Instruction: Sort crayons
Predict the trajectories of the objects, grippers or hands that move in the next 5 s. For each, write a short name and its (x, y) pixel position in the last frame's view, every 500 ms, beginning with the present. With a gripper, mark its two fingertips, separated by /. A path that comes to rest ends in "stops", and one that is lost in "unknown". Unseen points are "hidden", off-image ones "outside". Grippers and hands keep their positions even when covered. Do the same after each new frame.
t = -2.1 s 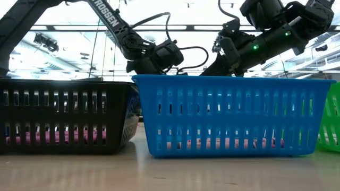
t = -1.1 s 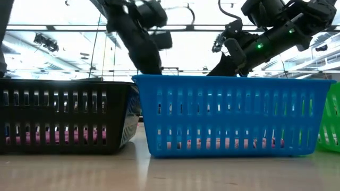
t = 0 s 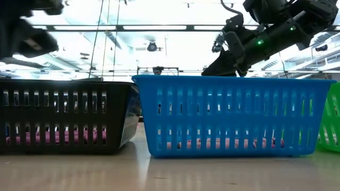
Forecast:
robot's left gripper: (2, 61)/outside outside outside outside (34, 62)/(22, 51) (122, 90)/(120, 86) (149, 110)/(150, 109) (175, 112)/(177, 112) (186, 121)/(189, 121) (184, 129)/(185, 130) (184, 131)/(184, 132)

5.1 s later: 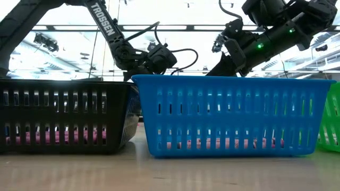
gray crayon: hidden hidden (153, 70) (90, 63) hidden hidden hidden hidden hidden hidden hidden
robot's left gripper: (184, 129)/(185, 129) (175, 110)/(175, 110) (151, 71)/(151, 71) (87, 64)/(87, 63) outside outside outside (16, 60)/(1, 49) (110, 93)/(109, 91) (153, 109)/(154, 108) (179, 113)/(179, 113)

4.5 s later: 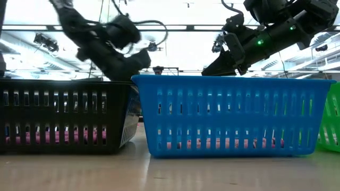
pale crayon: hidden hidden hidden hidden hidden hidden hidden hidden (94, 58) (28, 49) hidden
robot's left gripper: (153, 109)/(154, 108) (179, 113)/(179, 113) (182, 120)/(183, 121) (181, 120)/(182, 121) (180, 128)/(181, 129) (178, 131)/(178, 132) (175, 118)/(175, 119) (159, 87)/(159, 87) (93, 59)/(92, 58) outside outside
robot's right gripper: (203, 74)/(205, 75) (208, 82)/(209, 82) (210, 84)/(211, 84) (209, 83)/(210, 83) (207, 81)/(209, 81) (206, 80)/(208, 80) (206, 79)/(207, 80) (205, 78)/(207, 79) (205, 78)/(207, 78) stops

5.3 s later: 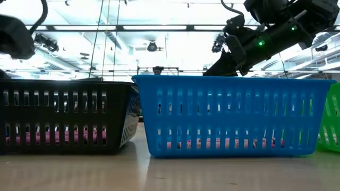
robot's left gripper: outside outside outside (102, 82)/(94, 71) (174, 108)/(175, 106) (178, 114)/(179, 115) (175, 119)/(176, 120) (175, 118)/(176, 120) (177, 111)/(178, 112) (174, 111)/(174, 113) (169, 114)/(169, 116)
robot's right gripper: (204, 76)/(206, 76) (204, 75)/(206, 76) (204, 75)/(206, 76) (203, 74)/(205, 75) (203, 73)/(205, 74) (203, 74)/(205, 74) (202, 71)/(203, 72) (202, 70)/(203, 71) (201, 70)/(203, 71) (207, 84)/(209, 84) (204, 104)/(205, 104)

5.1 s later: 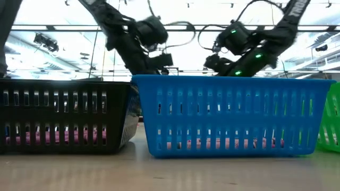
robot's left gripper: (167, 107)/(166, 109) (147, 86)/(146, 86) (140, 83)/(140, 83) (139, 84)/(138, 84) (137, 96)/(136, 96) (147, 112)/(148, 114) (156, 108)/(157, 109) (158, 106)/(159, 107) (143, 113)/(143, 113) (76, 59)/(74, 55) outside
robot's right gripper: (198, 105)/(199, 105) (178, 113)/(180, 112) (183, 123)/(185, 122) (185, 127)/(186, 126) (184, 117)/(184, 117) (175, 111)/(175, 111) (168, 105)/(168, 105) (166, 102)/(166, 102) (175, 83)/(176, 83) (184, 78)/(185, 78) (181, 75)/(182, 75)

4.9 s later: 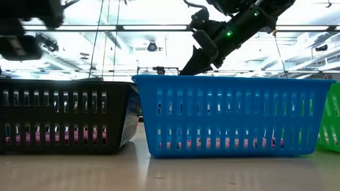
robot's left gripper: outside outside outside outside outside (41, 78)/(28, 66) (78, 85)/(70, 78) (84, 87)/(78, 80) (84, 86)/(77, 80) (123, 85)/(121, 83) (152, 95)/(152, 94)
robot's right gripper: (181, 75)/(182, 76) (180, 74)/(181, 74) (179, 71)/(180, 72) (179, 71)/(180, 72) (189, 90)/(189, 89) (205, 115)/(206, 114) (215, 124)/(216, 122) (218, 128)/(218, 127) (218, 128)/(218, 128) (210, 117)/(210, 117) (187, 88)/(187, 88)

